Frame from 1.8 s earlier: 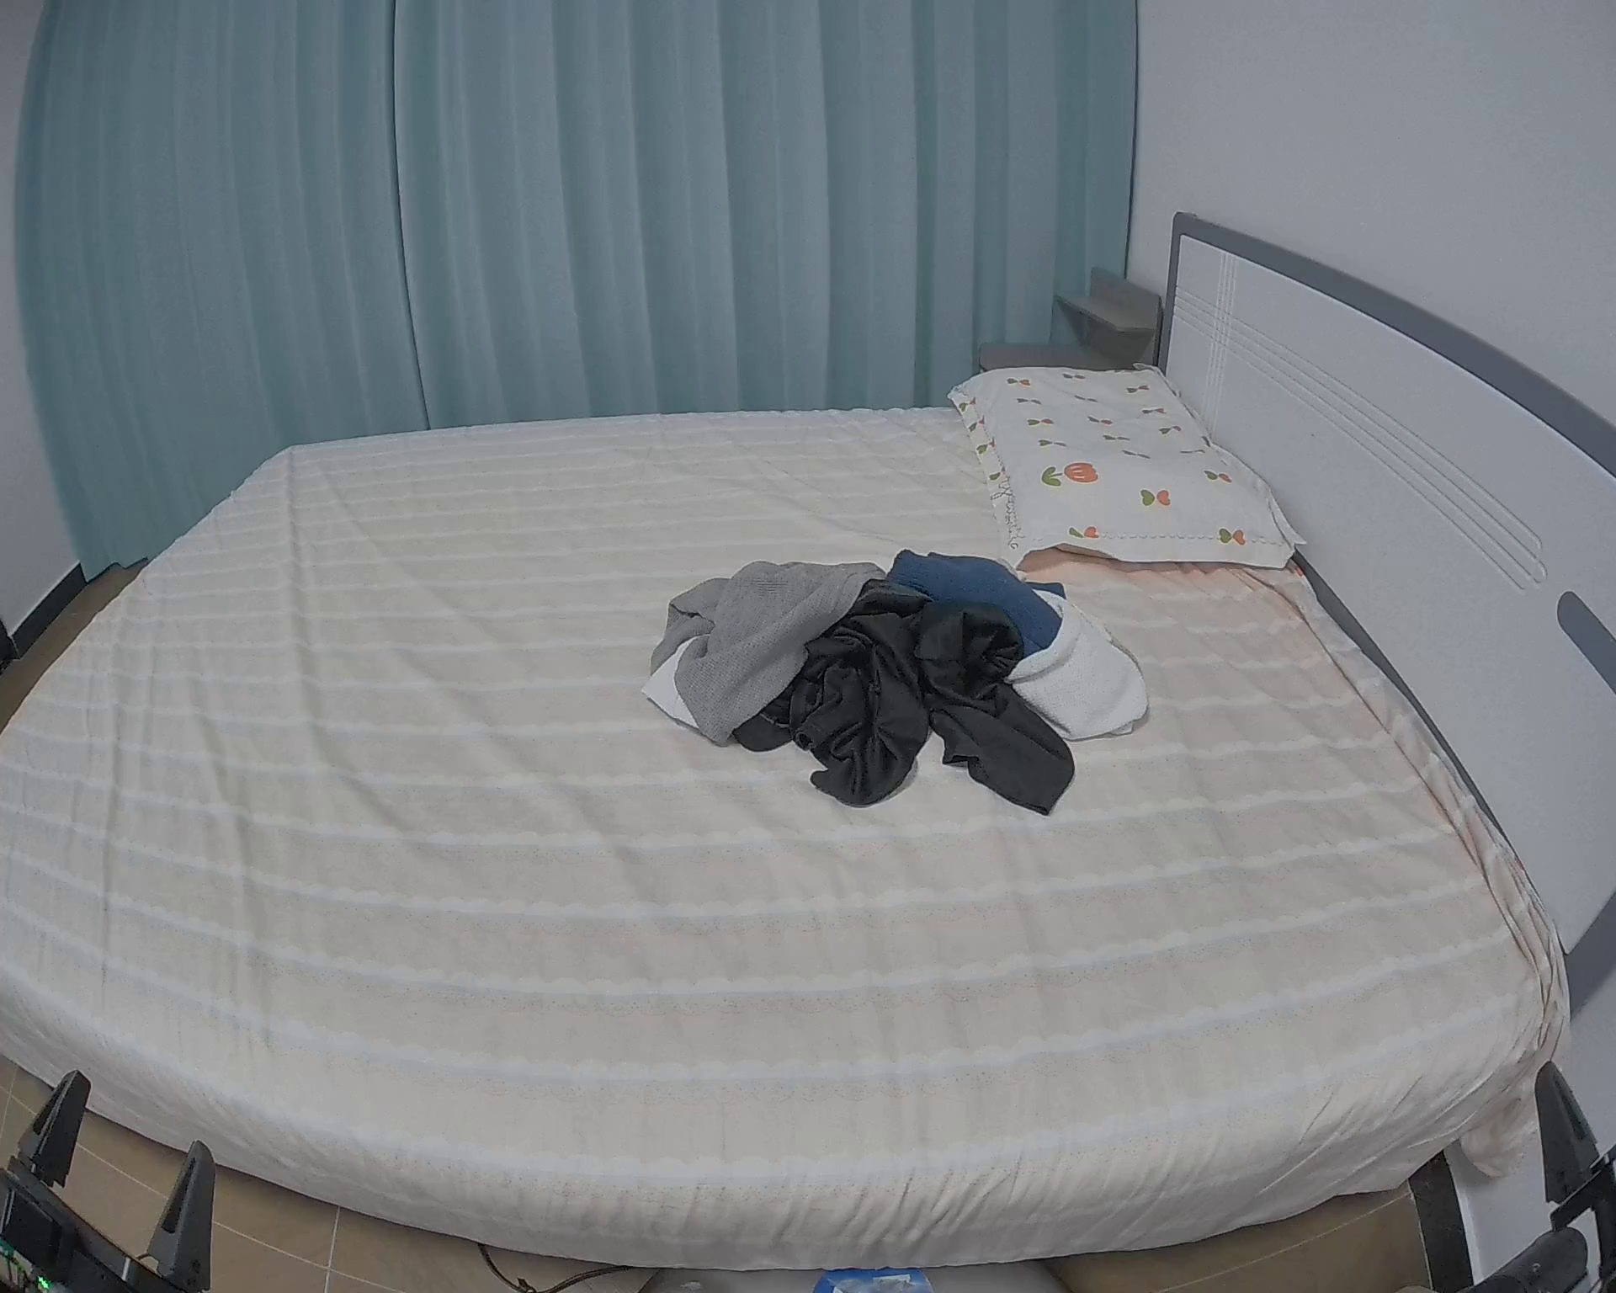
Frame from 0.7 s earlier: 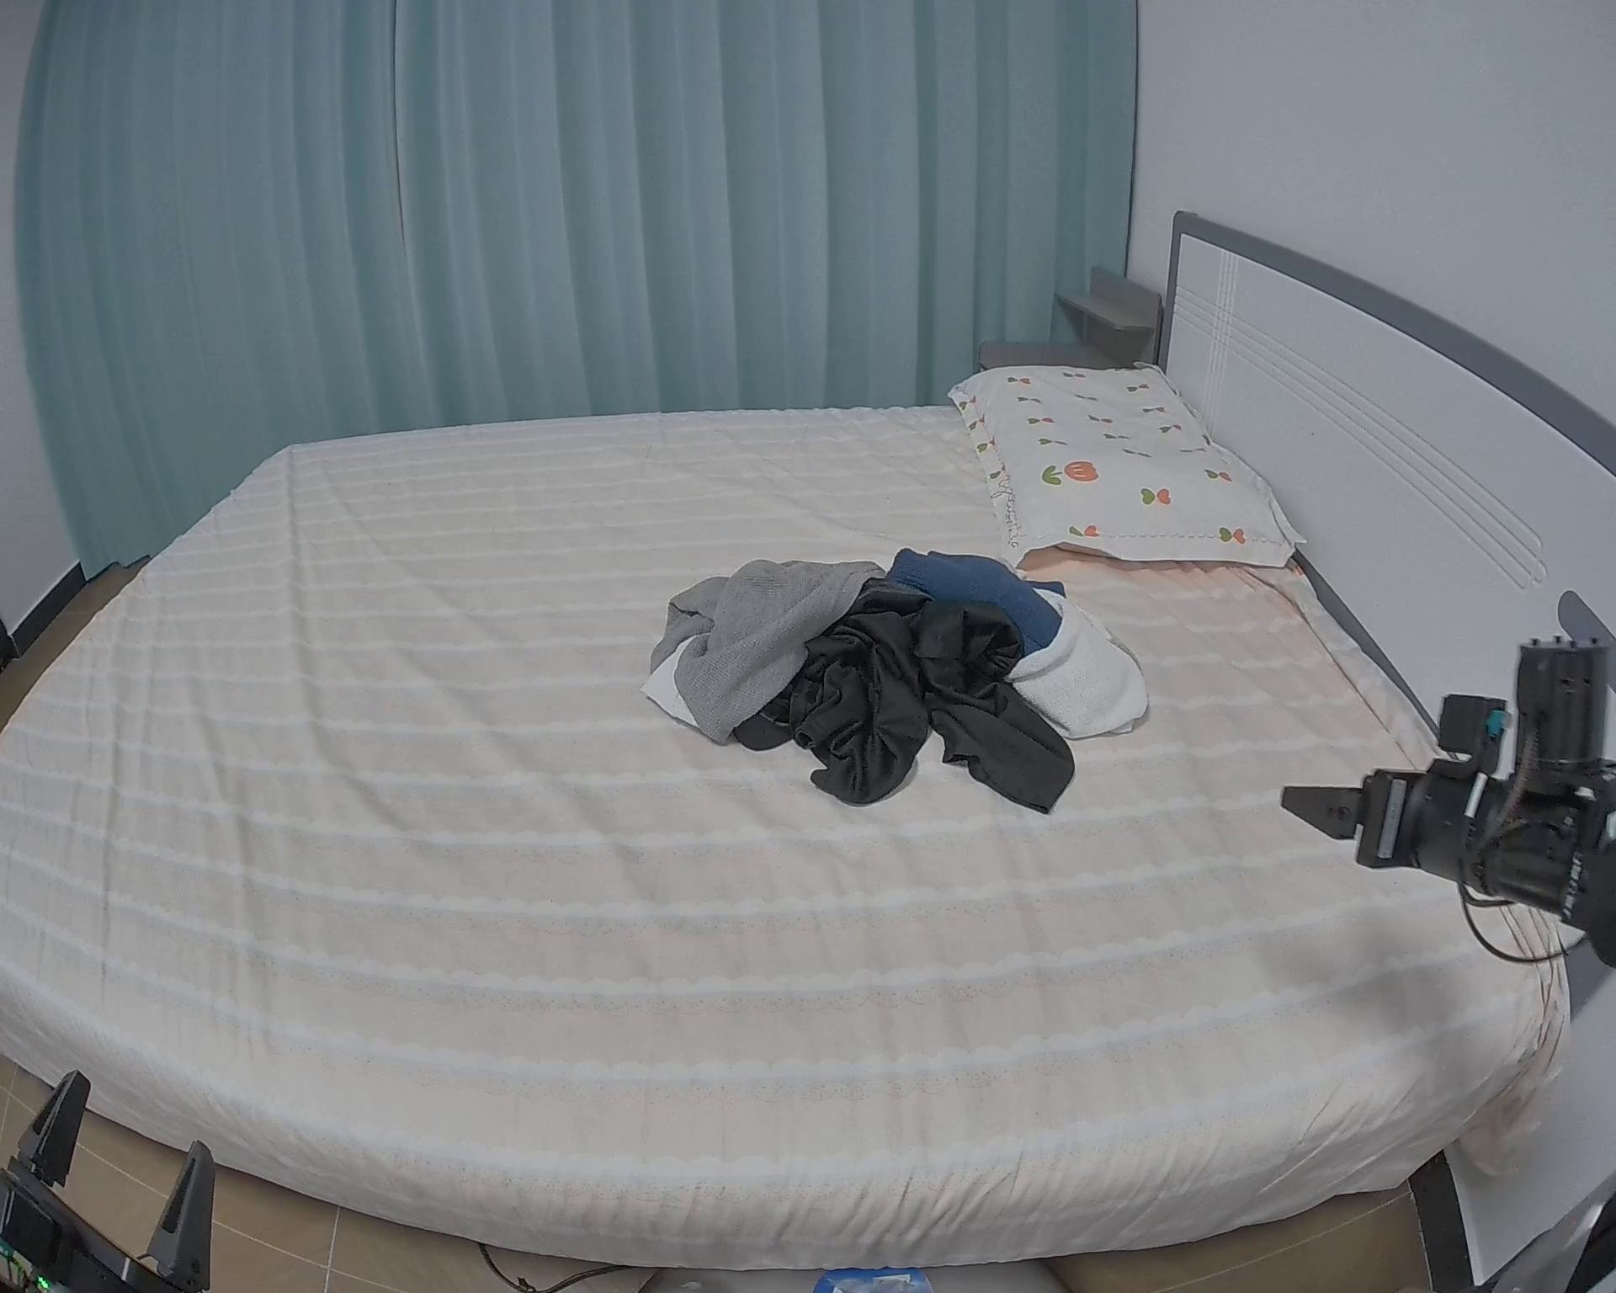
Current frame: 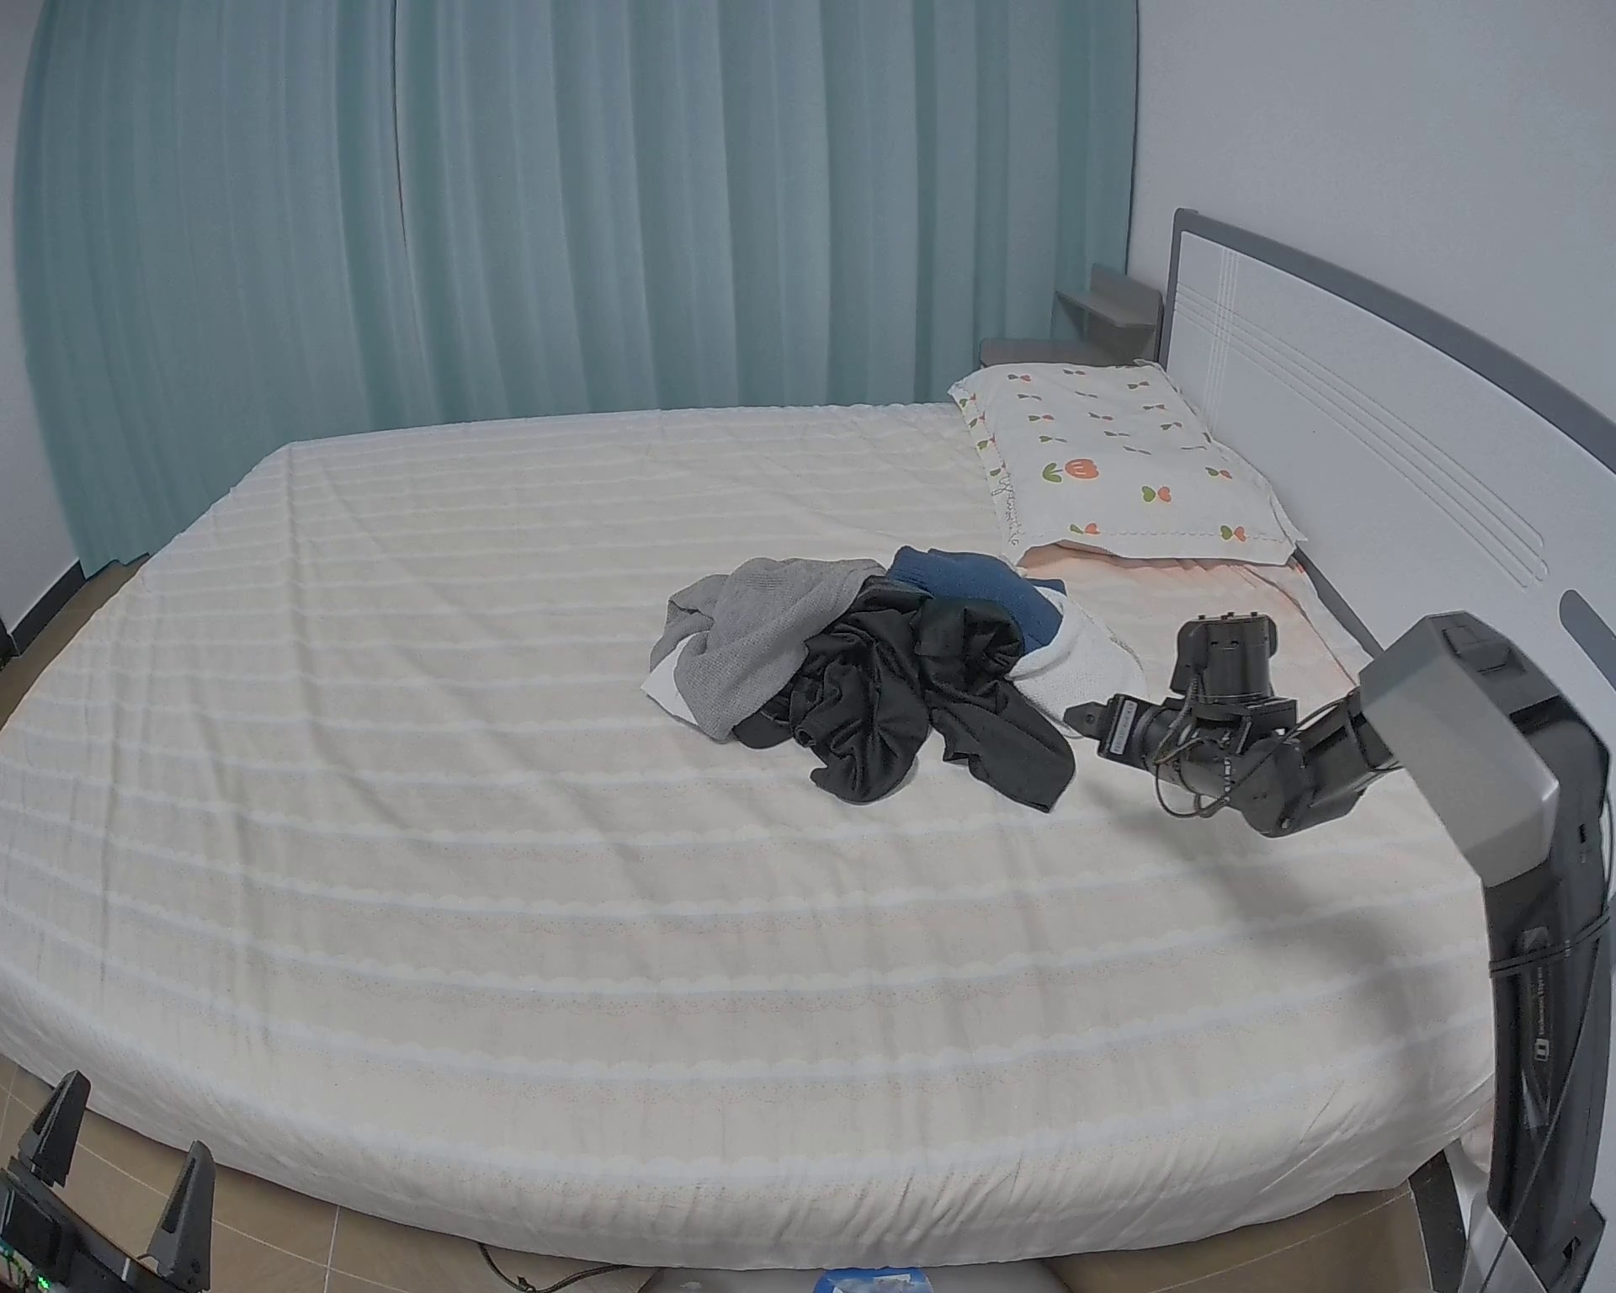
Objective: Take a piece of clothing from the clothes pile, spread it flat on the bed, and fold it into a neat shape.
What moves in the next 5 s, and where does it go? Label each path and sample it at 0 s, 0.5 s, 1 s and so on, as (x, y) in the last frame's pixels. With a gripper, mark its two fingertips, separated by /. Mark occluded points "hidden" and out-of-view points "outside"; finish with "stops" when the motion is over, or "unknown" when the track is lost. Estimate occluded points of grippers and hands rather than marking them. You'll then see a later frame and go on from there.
black T-shirt: (929, 697) (929, 697) (929, 697) (932, 701) (947, 719) (995, 754) (1032, 767) (1046, 765) (1056, 765) stops
robot's left gripper: (86, 1078)/(202, 1147) (86, 1078)/(202, 1147) (86, 1078)/(202, 1147) (86, 1078)/(202, 1147) (86, 1078)/(202, 1147) (29, 1019)/(138, 1101) (132, 950)/(248, 1052) (389, 924)/(508, 1017) (633, 906)/(766, 960) (728, 888)/(853, 921) (779, 859)/(893, 883)
robot's right gripper: (1070, 705)/(1155, 735) (997, 747)/(1074, 780) (1036, 770)/(1042, 772) (1063, 781)/(1069, 783) (1087, 776)/(1092, 780) (1161, 698)/(1164, 702) (1169, 638)/(1171, 642) (1176, 590)/(1178, 594) (1191, 568)/(1193, 572) (1191, 561)/(1192, 565) (1197, 546)/(1198, 550)

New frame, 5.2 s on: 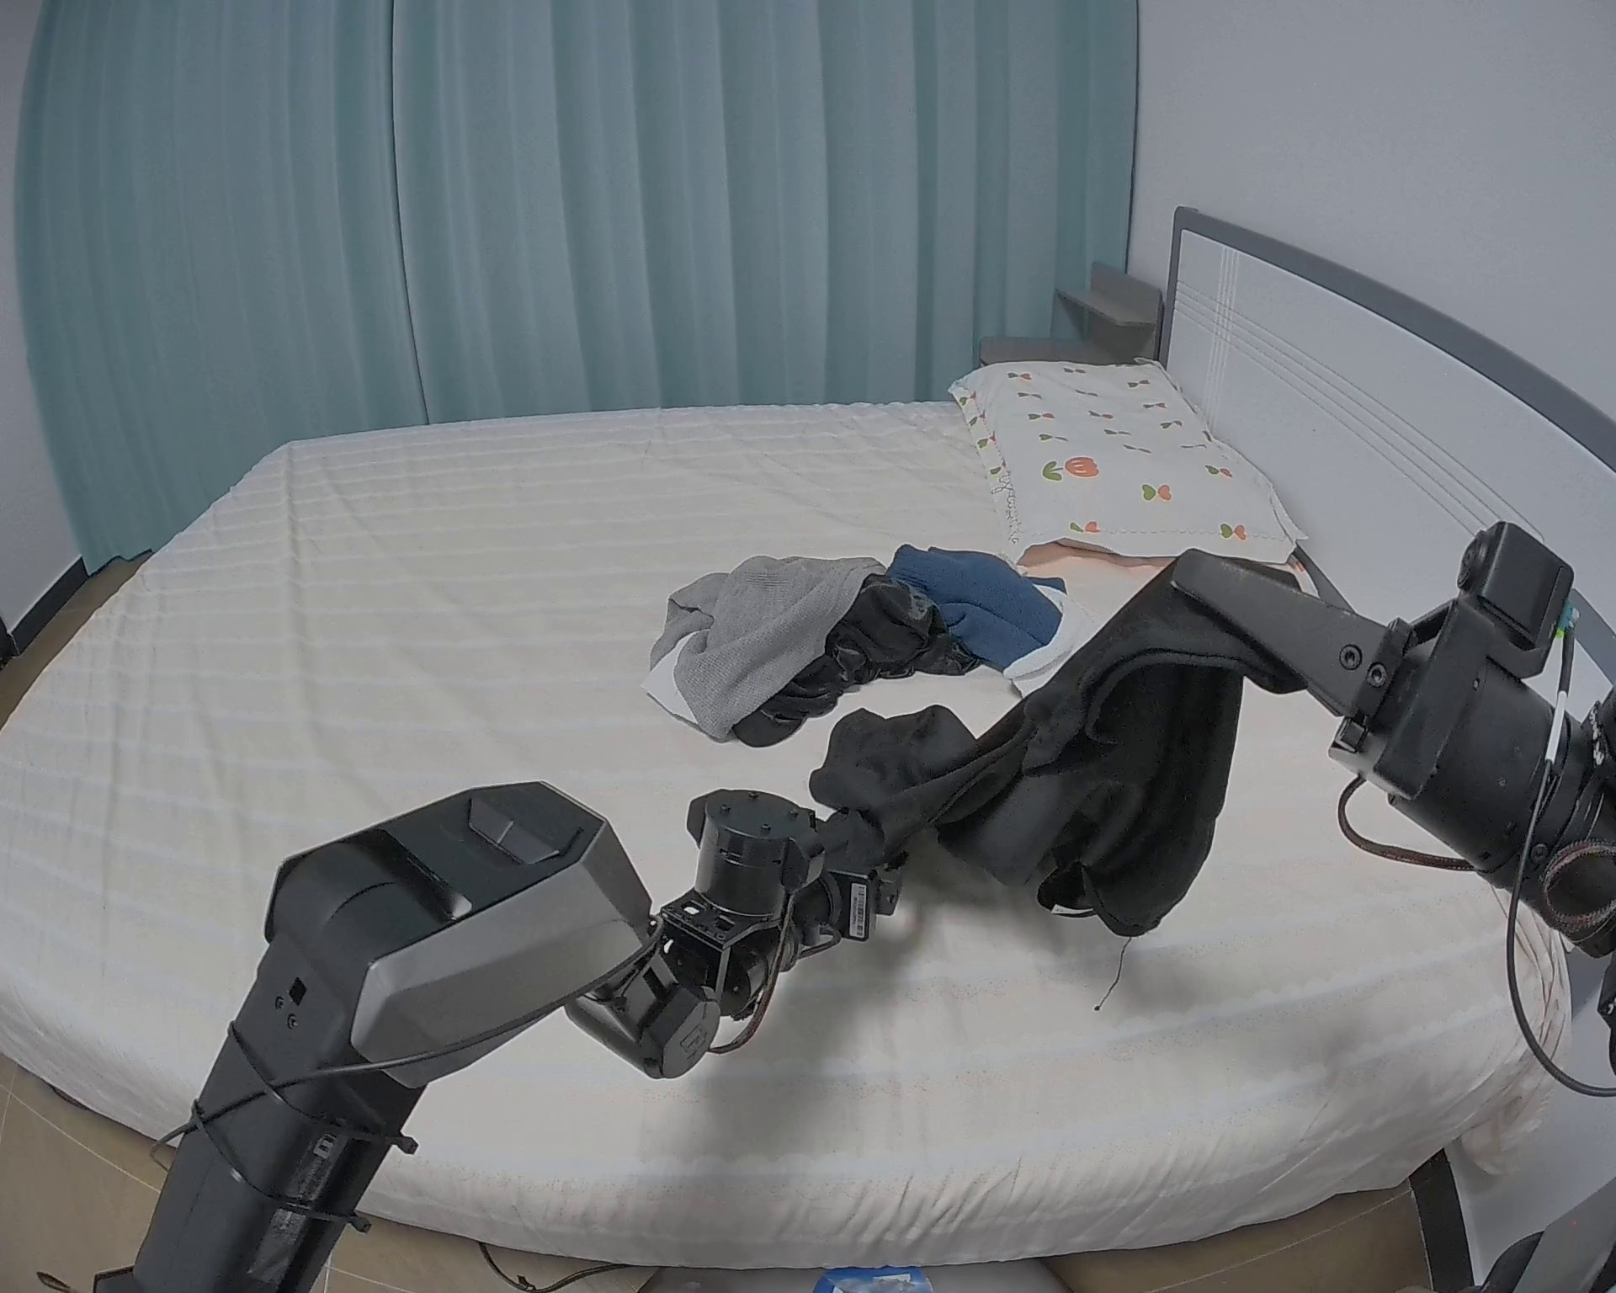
black T-shirt: (1068, 773) (1063, 790) (1050, 735) (1015, 818) (958, 899) (941, 895) (946, 885) (978, 878) (993, 882) (1011, 886) (1021, 886)
robot's left gripper: (790, 839)/(894, 855) (798, 843)/(805, 843) (708, 657)/(716, 655) (640, 759)/(648, 757) (660, 891)/(667, 888) (668, 923)/(674, 920) (641, 889)/(647, 885) (627, 883)/(633, 879) (624, 901)/(630, 897) (619, 914)/(625, 911) (623, 918)/(629, 914)
robot's right gripper: (1203, 540)/(1204, 544) (1214, 554)/(1216, 558) (1210, 405)/(1214, 411) (1224, 575)/(1228, 579) (1176, 747)/(1180, 751) (1164, 781)/(1169, 785) (1177, 762)/(1182, 766) (1173, 737)/(1178, 741) (1175, 724)/(1179, 728) (1182, 709)/(1187, 714) (1193, 696)/(1197, 701)

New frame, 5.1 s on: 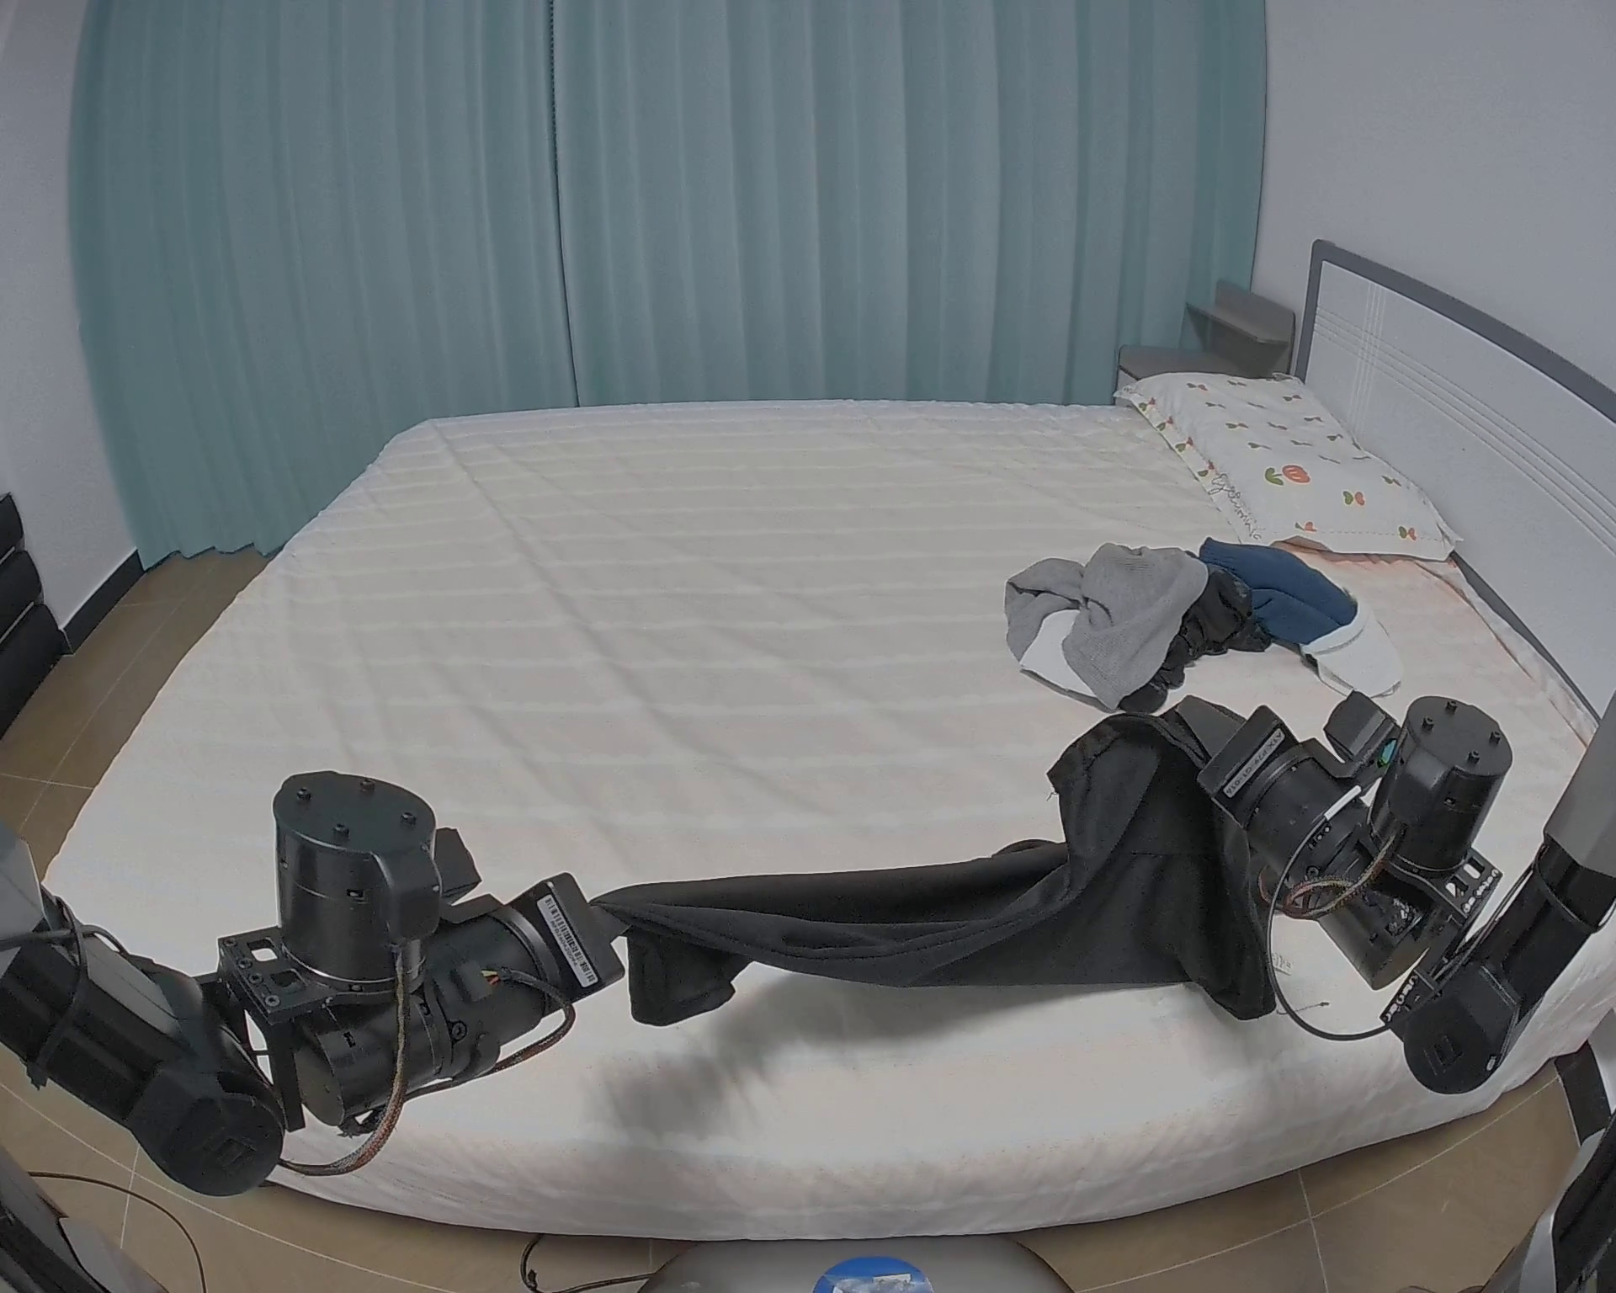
black T-shirt: (1023, 886) (1008, 899) (992, 875) (984, 779) (912, 722) (895, 837) (877, 930) (871, 964) stops
robot's left gripper: (622, 917)/(629, 913) (626, 900)/(632, 897) (573, 923)/(579, 920) (438, 649)/(444, 642) (465, 552)/(471, 545) (559, 611)/(565, 606) (640, 755)/(645, 751) (623, 857)/(703, 789) (585, 845)/(669, 776) (545, 888)/(638, 821) (541, 964)/(636, 889)
robot's right gripper: (1192, 693)/(1197, 698) (1170, 708)/(1175, 713) (1242, 696)/(1246, 700) (1455, 350)/(1457, 359) (1371, 287)/(1376, 295) (1201, 424)/(1206, 430) (1110, 608)/(1115, 611) (1068, 691)/(1146, 736) (1126, 724)/(1203, 773) (1154, 754)/(1227, 812) (1190, 837)/(1258, 897)

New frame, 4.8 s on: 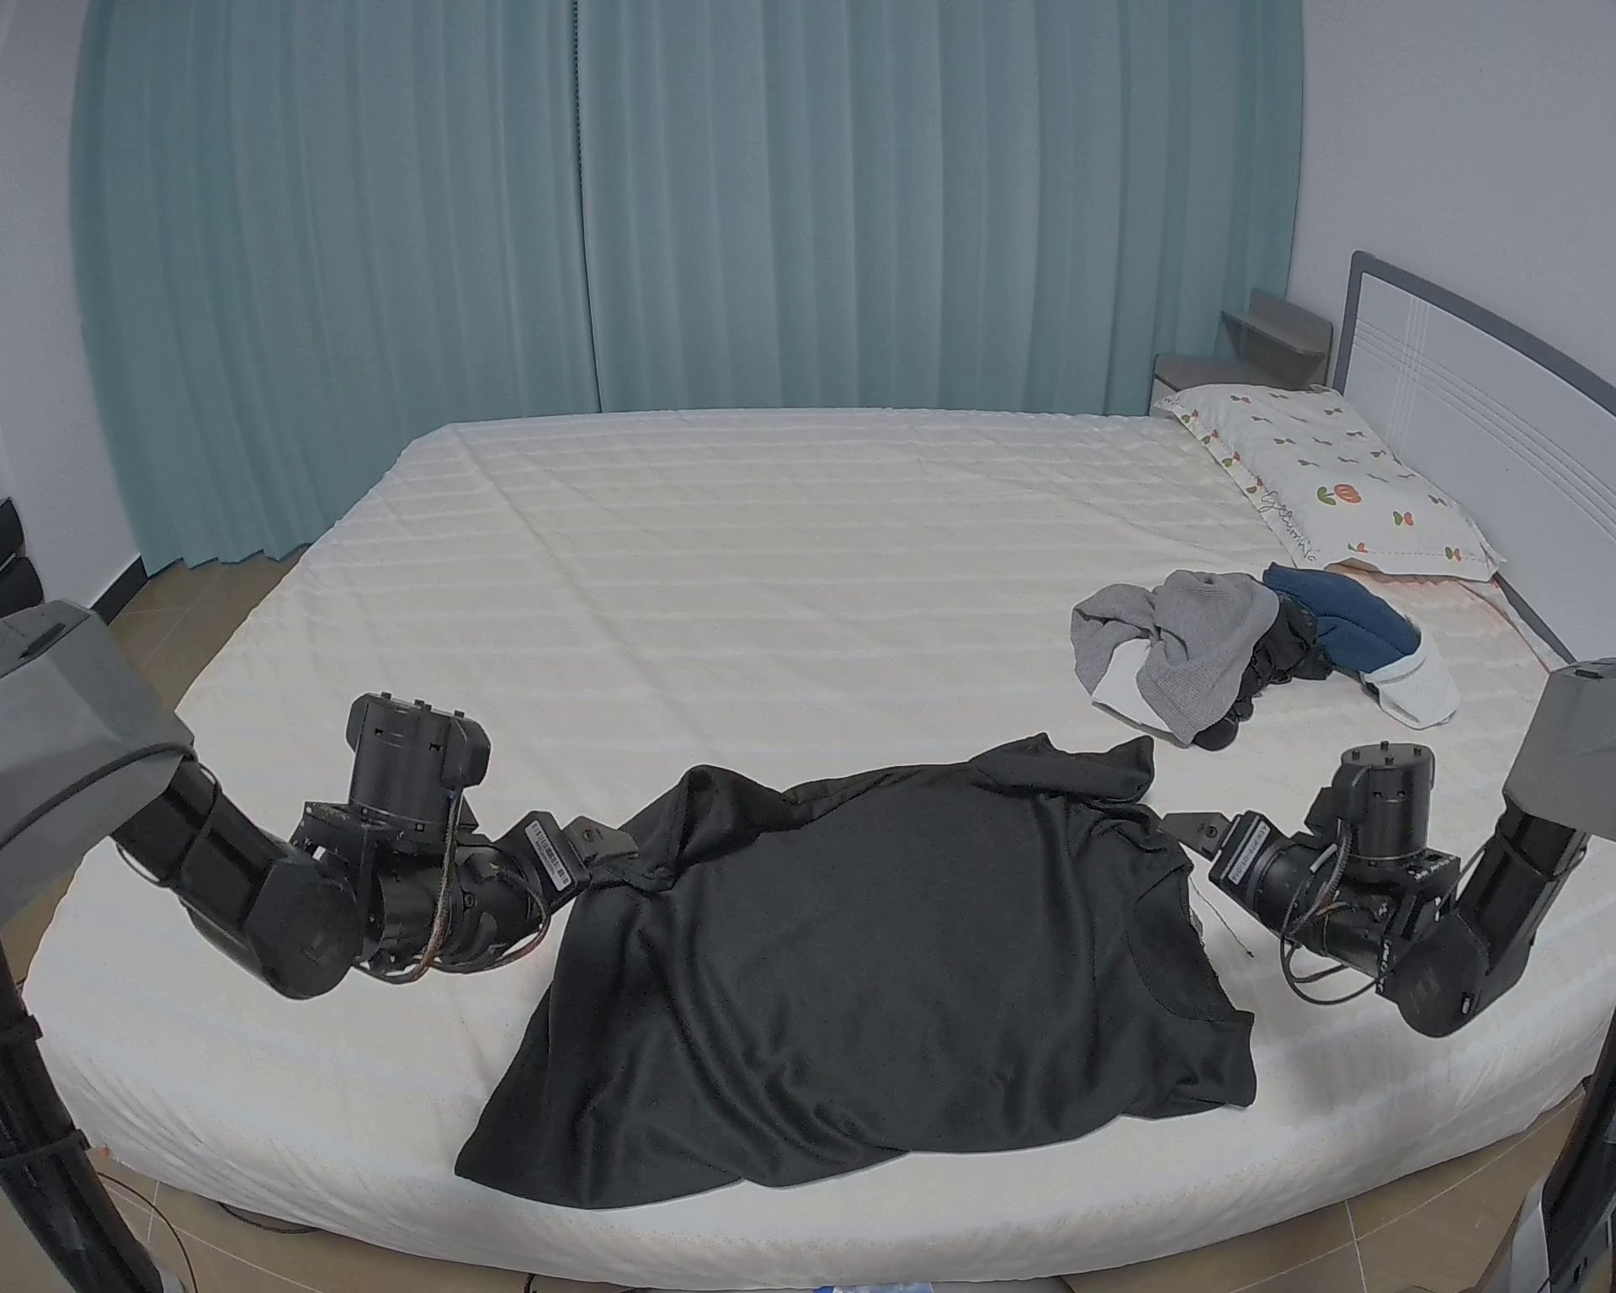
black T-shirt: (869, 967) (869, 967) (869, 945) (867, 921) (864, 914) (796, 912) (763, 926) stops
robot's left gripper: (535, 926)/(629, 853) (549, 1021)/(637, 939) (551, 1044)/(637, 958) (565, 1056)/(644, 966) (573, 1035)/(646, 942) (569, 1040)/(643, 949) (448, 991)/(524, 916) (380, 1048)/(465, 1005) (364, 1081)/(451, 1045) (361, 1090)/(449, 1054) (399, 1084)/(404, 1082)
robot's right gripper: (1172, 813)/(1242, 874) (1174, 897)/(1245, 950) (1177, 927)/(1248, 976) (1194, 915)/(1260, 969) (1192, 920)/(1256, 976) (1187, 923)/(1250, 980) (1143, 922)/(1209, 976) (1121, 952)/(1189, 1004) (1129, 969)/(1197, 1023) (1129, 972)/(1197, 1026) (1090, 970)/(1161, 1019)

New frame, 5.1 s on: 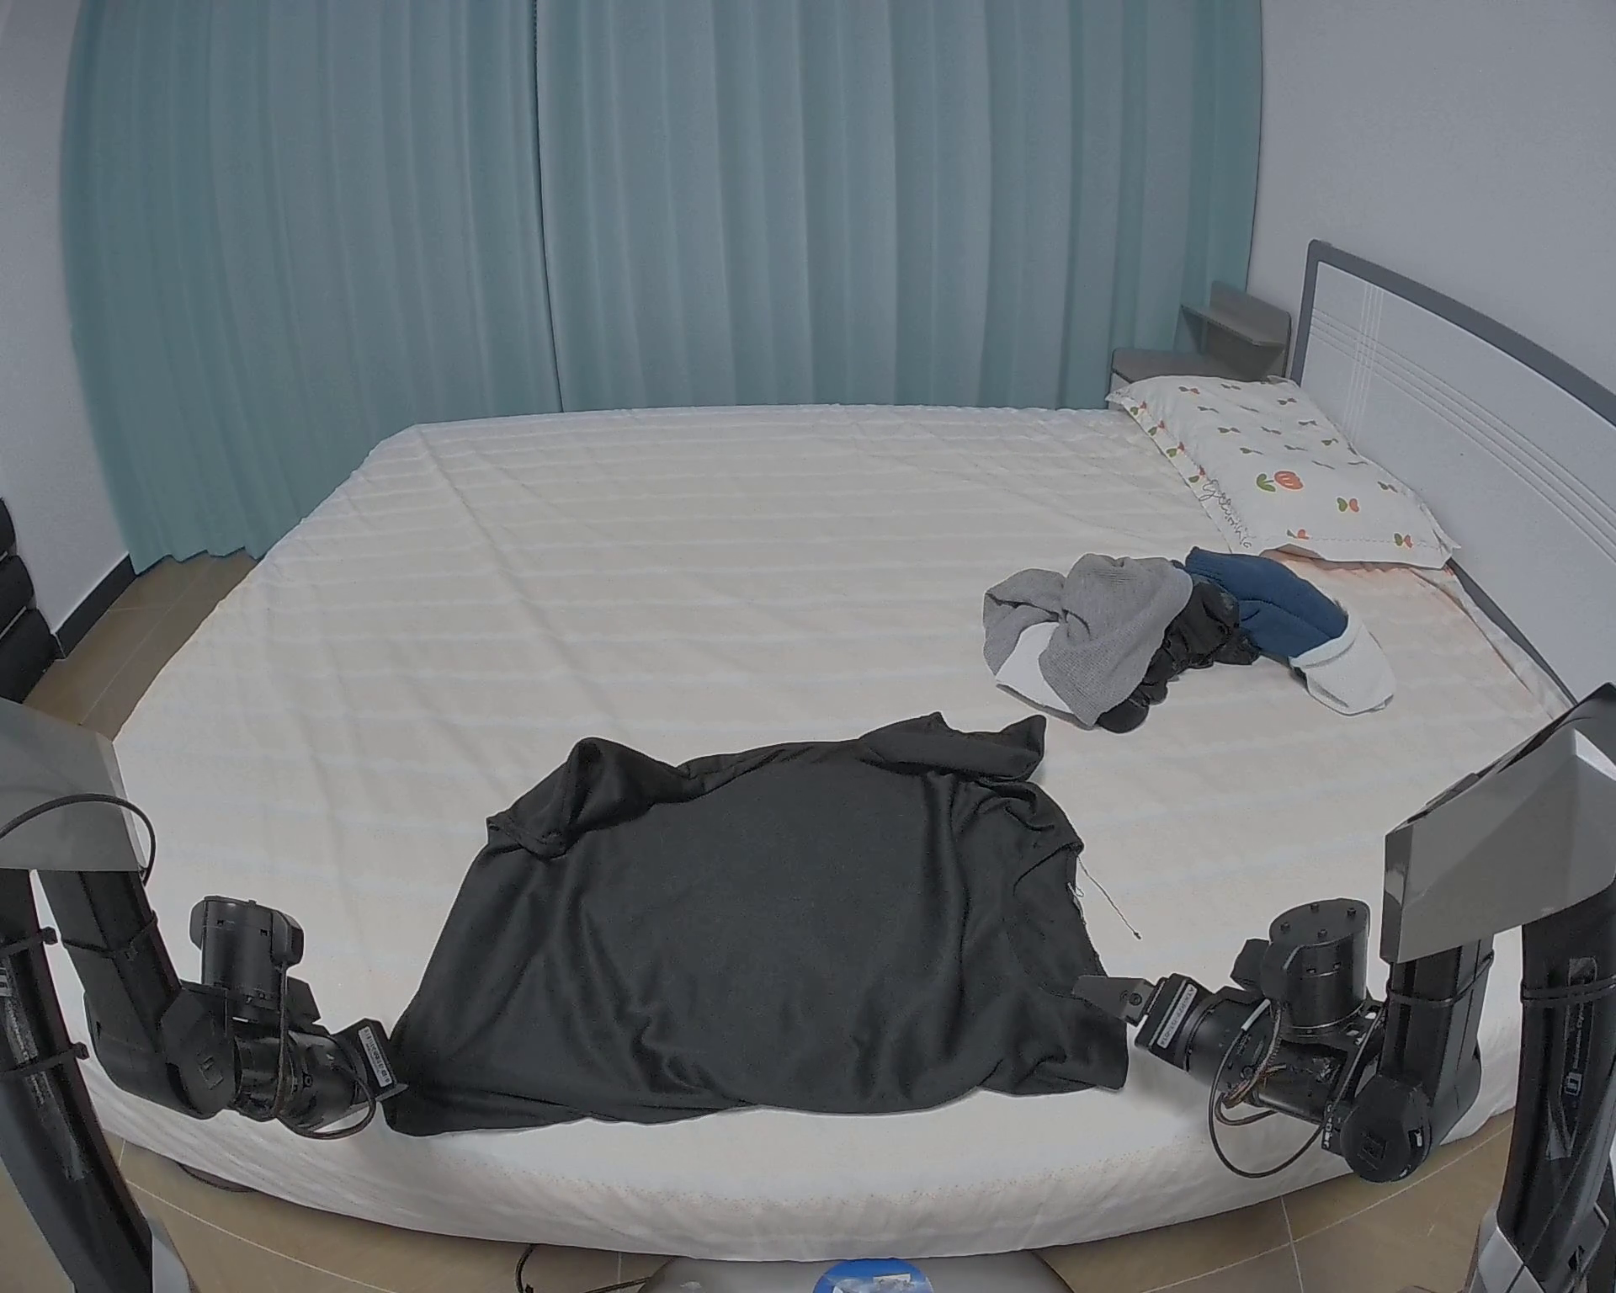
black T-shirt: (760, 927) (764, 923) (768, 916) (771, 892) (769, 869) stops
robot's left gripper: (398, 1083)/(403, 1081) (397, 1033)/(401, 1030) (384, 1020)/(388, 1016) (373, 987)/(376, 983) stops
robot's right gripper: (1084, 972)/(1158, 1018) (1057, 969)/(1138, 1004) (1095, 961)/(1099, 963) (1078, 831)/(1082, 833) (1059, 730)/(1063, 732) (1036, 727)/(1062, 740) (1043, 746)/(1120, 786) (1009, 841)/(1089, 878) (975, 877)/(1059, 910) (967, 876)/(1031, 900) (1031, 892)/(1036, 894)

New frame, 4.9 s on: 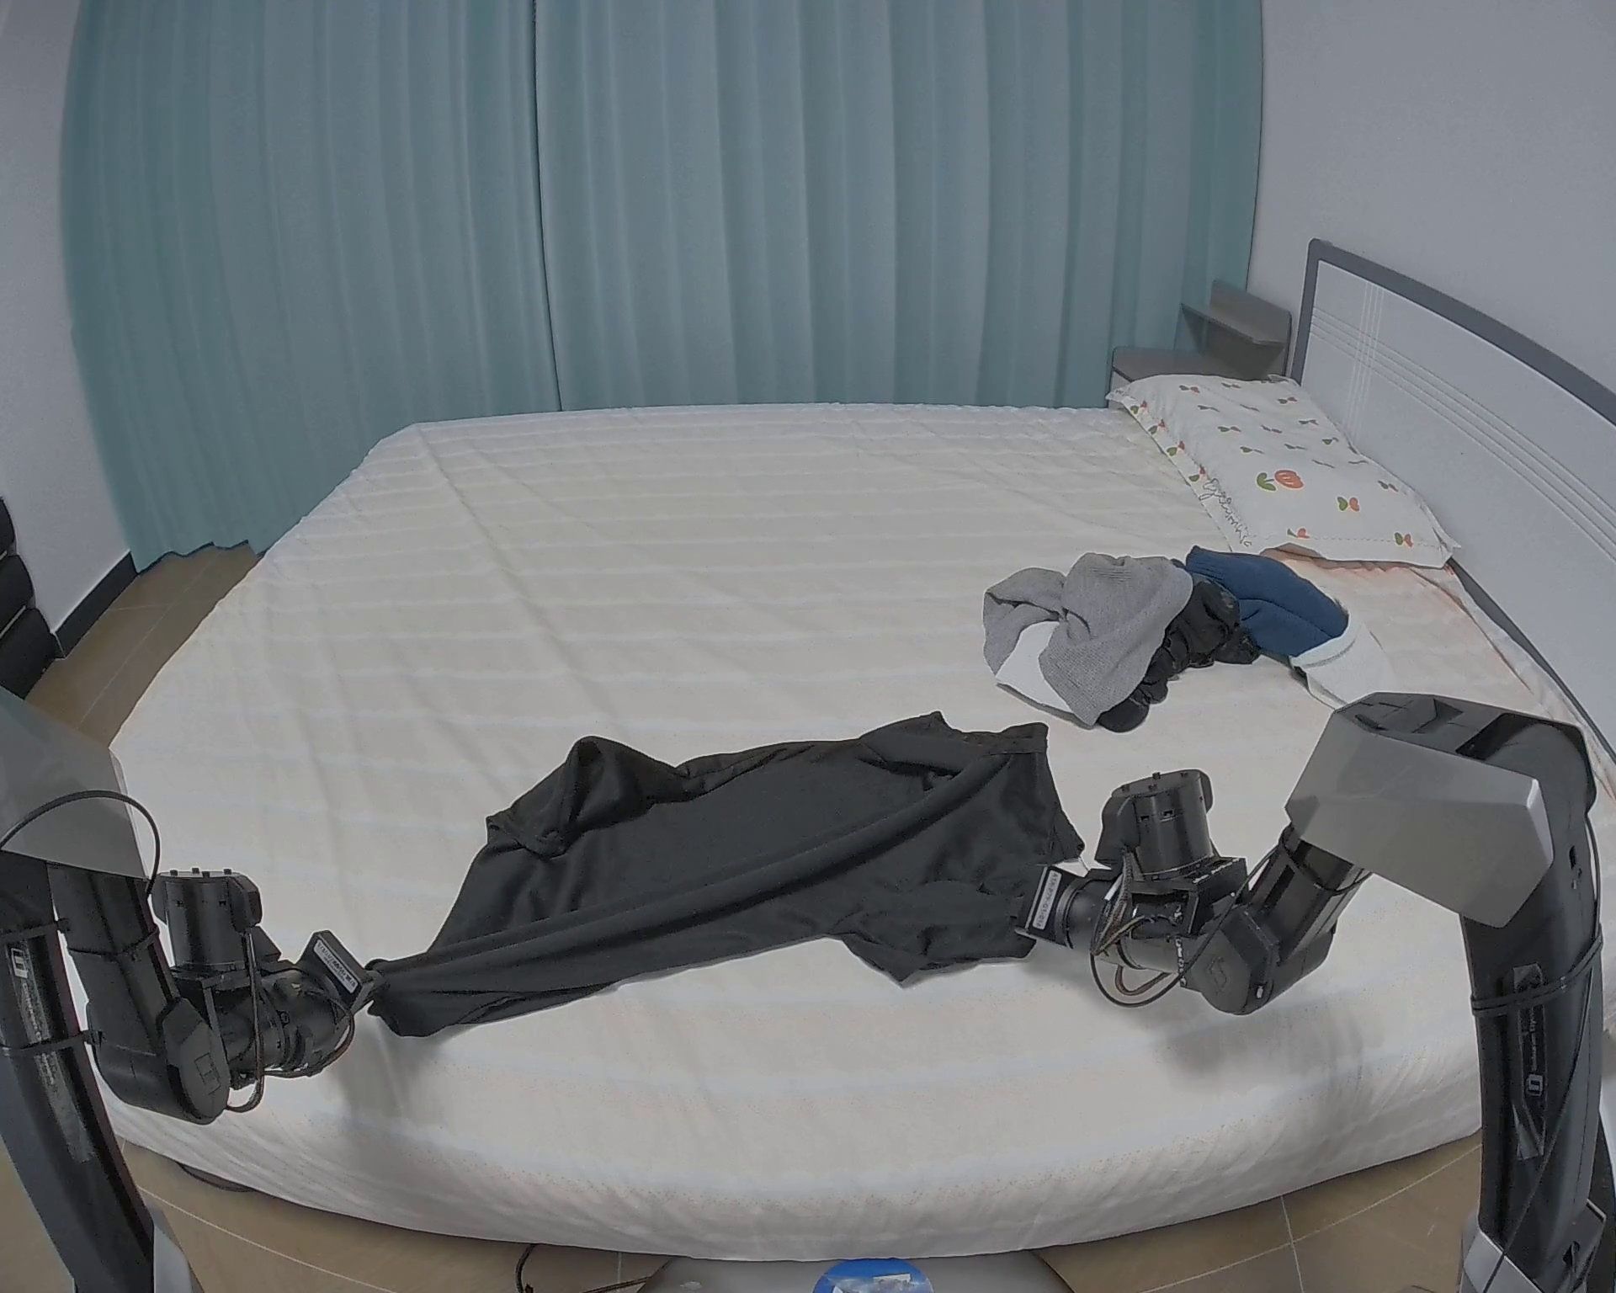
black T-shirt: (768, 866) (777, 890) (785, 928) (786, 967) (785, 987) stops
robot's left gripper: (378, 986)/(381, 982) (373, 1005)/(376, 1001) (366, 1045)/(370, 1043) (369, 1128)/(374, 1127) (343, 1145)/(419, 1128) (343, 1088)/(425, 1045) (380, 959)/(454, 899) (474, 825)/(552, 760) (531, 838)/(618, 789) (508, 833)/(603, 804) (534, 805)/(539, 803)
robot's right gripper: (1019, 893)/(1024, 895) (1110, 939)/(1115, 941) (1203, 1000)/(1208, 1002) (1234, 1056)/(1239, 1057) (1199, 1048)/(1206, 1049) (1146, 971)/(1233, 1009) (1147, 884)/(1205, 959) (1145, 900)/(1196, 972) (1147, 936)/(1189, 1015) (1142, 948)/(1186, 1026) (1140, 955)/(1185, 1030)

